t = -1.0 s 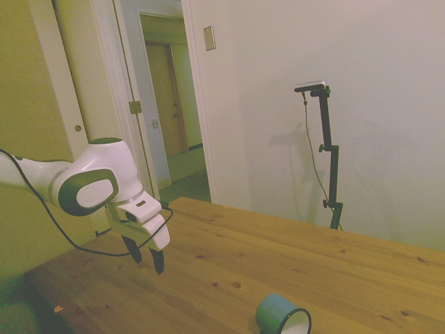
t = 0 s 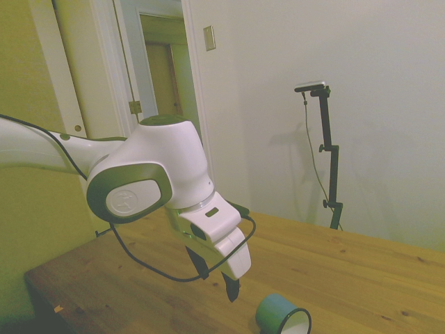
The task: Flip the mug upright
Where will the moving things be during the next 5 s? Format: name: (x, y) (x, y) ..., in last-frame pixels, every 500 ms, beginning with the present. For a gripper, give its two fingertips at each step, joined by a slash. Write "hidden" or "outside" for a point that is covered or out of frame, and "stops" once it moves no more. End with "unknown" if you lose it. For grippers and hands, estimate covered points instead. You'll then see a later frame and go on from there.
teal enamel mug: (283, 319) (283, 319) (283, 319) (283, 319) (283, 319) (283, 318) (280, 317) (277, 315) (271, 314) (273, 303) (291, 276)
gripper: (232, 296)/(207, 276) (278, 316)/(244, 286) (320, 321)/(283, 287) (297, 324)/(267, 290) (291, 322)/(264, 290) (276, 318)/(253, 285) (269, 316)/(247, 284) (267, 315)/(246, 284) (262, 309)/(251, 292) (263, 290)/(261, 287) (276, 263)/(276, 263)

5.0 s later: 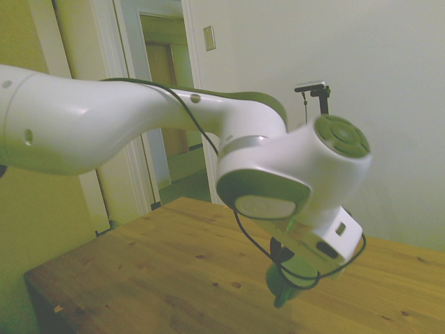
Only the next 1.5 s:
teal enamel mug: (291, 276) (292, 277) (289, 297) (286, 308)
gripper: (276, 263)/(276, 263) (279, 259)/(279, 259) (271, 286)/(271, 286) (269, 299)/(269, 299)

